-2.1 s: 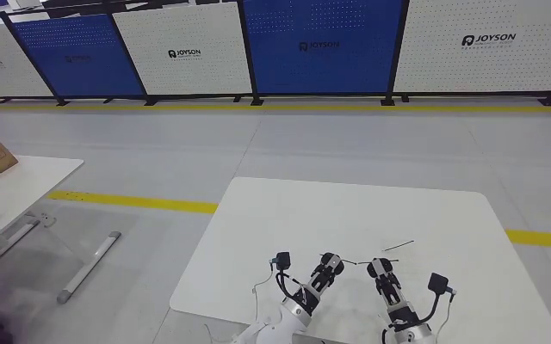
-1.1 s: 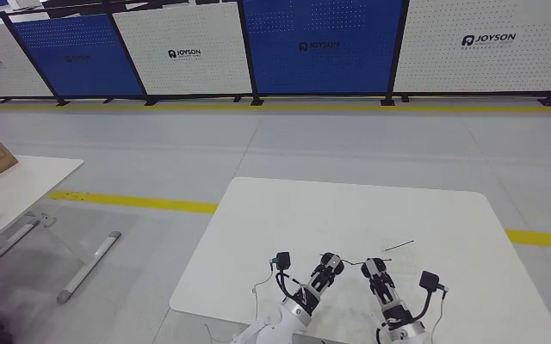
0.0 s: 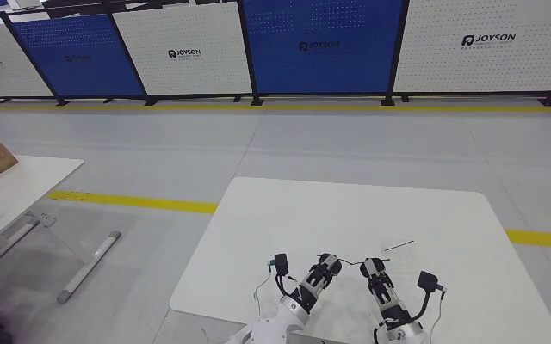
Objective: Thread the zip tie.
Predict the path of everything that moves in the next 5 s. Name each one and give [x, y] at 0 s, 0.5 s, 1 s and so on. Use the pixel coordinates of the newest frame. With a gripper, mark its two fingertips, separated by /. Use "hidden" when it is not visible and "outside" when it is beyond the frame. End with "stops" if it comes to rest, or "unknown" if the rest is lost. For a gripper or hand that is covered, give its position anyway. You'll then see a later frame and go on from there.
black zip tie: [371, 261] [371, 261] [371, 261] [374, 262] [376, 263] [377, 262] [386, 269] [384, 269] [383, 268] stops
robot's right gripper: [365, 258]/[365, 258] [365, 258]/[365, 258] [362, 258]/[362, 258] [372, 258]/[372, 258] [372, 259]/[372, 259] [372, 259]/[372, 259] [382, 266]/[382, 267] [376, 263]/[376, 263] stops

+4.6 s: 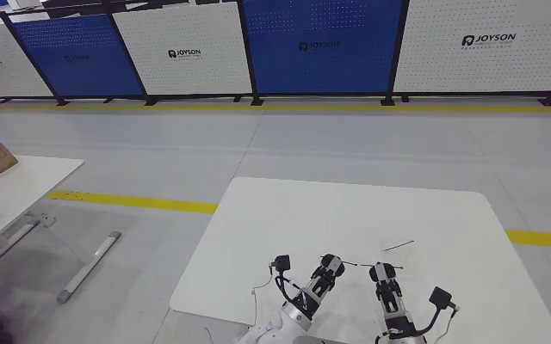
robot's right gripper: [376, 262]/[376, 262] [375, 261]/[375, 261] [371, 261]/[371, 261] [368, 261]/[368, 261] stops

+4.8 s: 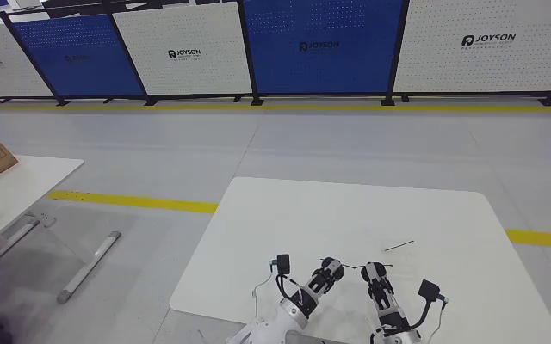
robot's left gripper: [339, 258]/[339, 258] [341, 259]/[341, 259] [339, 262]/[342, 257] [345, 266]/[349, 262] [348, 265]/[349, 263] [351, 265]/[351, 265] [353, 268]/[353, 268] [347, 267]/[354, 262] [349, 263]/[351, 261] stops

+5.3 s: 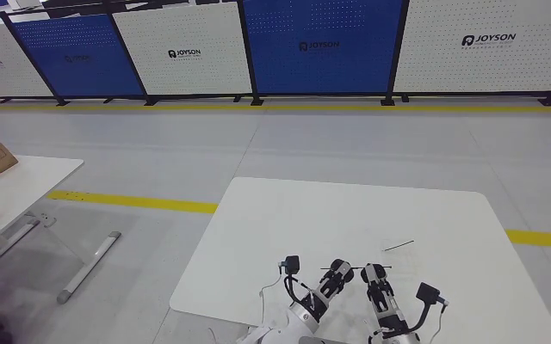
black zip tie: [339, 268] [339, 268] [339, 268] [340, 267] [341, 267] [342, 266] [341, 265] [340, 261] stops
black zip tie: [371, 267] [371, 267] [372, 266] [372, 265] [373, 265] [374, 266] [374, 265] [367, 260] stops
robot's left gripper: [349, 261]/[349, 261] [353, 264]/[353, 264] [350, 260]/[350, 260] [349, 261]/[350, 261] [351, 264]/[351, 263] [344, 263]/[352, 260] [345, 258]/[345, 258] [342, 254]/[342, 253] [338, 250]/[338, 250] [337, 251]/[337, 251] [341, 254]/[341, 254]
robot's right gripper: [366, 263]/[367, 263] [365, 263]/[365, 263] [366, 262]/[375, 266] [374, 262]/[376, 263] [372, 263]/[372, 263] [377, 262]/[378, 263] [379, 263]/[379, 263] [372, 263]/[383, 266] [372, 271]/[391, 275] [368, 273]/[401, 271] [358, 273]/[398, 267]

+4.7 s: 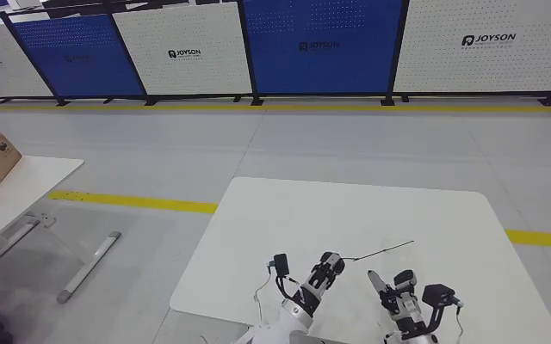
black zip tie: [337, 258] [340, 261] [341, 263] [343, 266] [344, 266] [345, 268] [346, 268] [347, 267] [348, 267] [349, 269] [351, 274]
black zip tie: [367, 256] [370, 260] [371, 262] [373, 265] [371, 266] [373, 267] [373, 269] [369, 269] [368, 270] stops
brown cardboard box: [8, 157] [8, 157] [8, 157] [8, 159] [7, 163] [5, 166] [3, 169] stops
robot's left gripper: [337, 251]/[337, 251] [341, 254]/[341, 254] [342, 256]/[342, 255] [344, 259]/[344, 258] [344, 260]/[344, 259] [346, 261]/[346, 261] [348, 261]/[348, 261] [349, 260]/[349, 260] [350, 261]/[350, 261] [350, 262]/[350, 261] [351, 265]/[351, 265]
robot's right gripper: [368, 272]/[401, 271] [358, 273]/[398, 267] [355, 273]/[398, 265] [351, 271]/[390, 262] [352, 269]/[379, 261] [354, 266]/[372, 261] [358, 265]/[362, 264] [360, 265]/[360, 264] stops

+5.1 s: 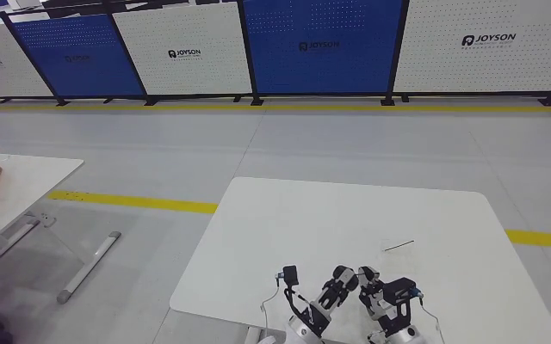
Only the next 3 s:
black zip tie: [351, 274] [353, 279] [355, 281] [355, 282] [342, 259] stops
black zip tie: [367, 273] [368, 277] [368, 279] [368, 279] [355, 257] [351, 255] [350, 260]
brown cardboard box: [0, 171] hidden [1, 185] [2, 183] stops
robot's left gripper: [352, 267]/[352, 266] [353, 272]/[353, 272] [355, 276]/[355, 276] [357, 278]/[357, 278] [337, 254]/[337, 253] [332, 250]/[332, 250] [338, 255]/[339, 255]
robot's right gripper: [358, 267]/[358, 267] [359, 268]/[359, 268] [358, 268]/[359, 268] [358, 268]/[359, 267] [372, 266]/[393, 262] [423, 272]/[451, 275] [433, 272]/[458, 277]

